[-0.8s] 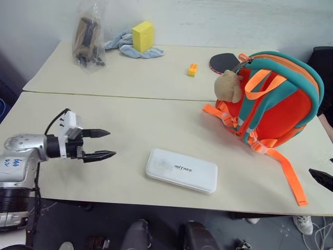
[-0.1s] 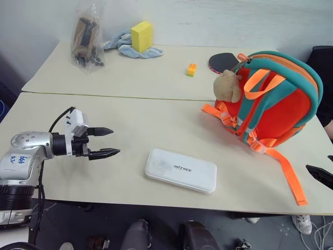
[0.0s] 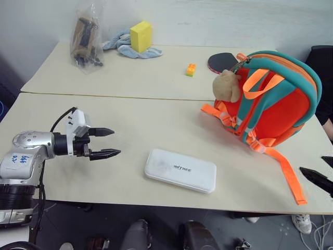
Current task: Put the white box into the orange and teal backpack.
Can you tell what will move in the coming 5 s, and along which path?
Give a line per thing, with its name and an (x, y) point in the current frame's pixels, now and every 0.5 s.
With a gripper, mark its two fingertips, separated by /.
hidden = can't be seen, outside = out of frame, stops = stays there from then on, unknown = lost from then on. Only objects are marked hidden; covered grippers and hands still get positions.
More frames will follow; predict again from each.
white box: (181, 170) (181, 170) (182, 170) (185, 171) (185, 171) (185, 170) (186, 167) (176, 140) (159, 95) (150, 81) (152, 73)
orange and teal backpack: (271, 100) (271, 100) (271, 100) (271, 100) (271, 100) (271, 100) (271, 100) (271, 100) (269, 102) (263, 110) (256, 121)
tan plush keychain: (228, 86) (228, 86) (228, 86) (228, 86) (228, 86) (228, 86) (228, 86) (228, 86) (225, 89) (210, 102) (196, 120)
left gripper: (114, 132)/(121, 151) (132, 149)/(135, 158) (147, 162)/(147, 165) (145, 162)/(146, 166) (146, 162)/(148, 164) (160, 165)/(164, 163) (170, 166)/(174, 163) (160, 142)/(162, 140) (144, 105)/(146, 102) (136, 92)/(138, 89) (137, 85)/(139, 83)
right gripper: (300, 168)/(321, 157) (257, 173)/(267, 168) (223, 175)/(224, 173) (225, 173)/(226, 171) (222, 178)/(224, 176) (219, 179)/(220, 177) (218, 180)/(219, 177) (229, 162)/(238, 156) (243, 123)/(263, 118) (226, 133)/(243, 128) (224, 144)/(236, 141)

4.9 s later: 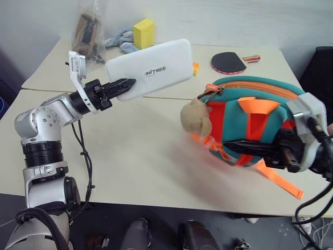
white box: (149, 70) (167, 85) (185, 100) (201, 108) (212, 110) hidden hidden hidden hidden hidden hidden
orange and teal backpack: (255, 120) (259, 124) (263, 128) (261, 127) (256, 124) (250, 124) (250, 125) (248, 126) (246, 126) stops
tan plush keychain: (196, 118) (200, 125) (203, 131) (205, 132) (200, 129) (200, 131) (193, 124) (188, 118) (177, 111) (164, 116) (169, 134)
left gripper: (134, 84)/(136, 81) (150, 90)/(151, 93) (165, 96)/(165, 106) (180, 101)/(178, 113) (196, 103)/(194, 116) (211, 105)/(209, 120) (194, 101)/(189, 126) (196, 109)/(194, 129) (186, 106)/(188, 120) (174, 112)/(174, 123) (178, 133)/(177, 142)
right gripper: (223, 144)/(235, 141) (229, 147)/(241, 143) (236, 149)/(247, 145) (236, 147)/(247, 142) (232, 143)/(243, 139) (224, 146)/(236, 142) (225, 147)/(237, 143) (225, 147)/(236, 143) (226, 148)/(237, 144) (229, 149)/(240, 146) (230, 147)/(241, 144)

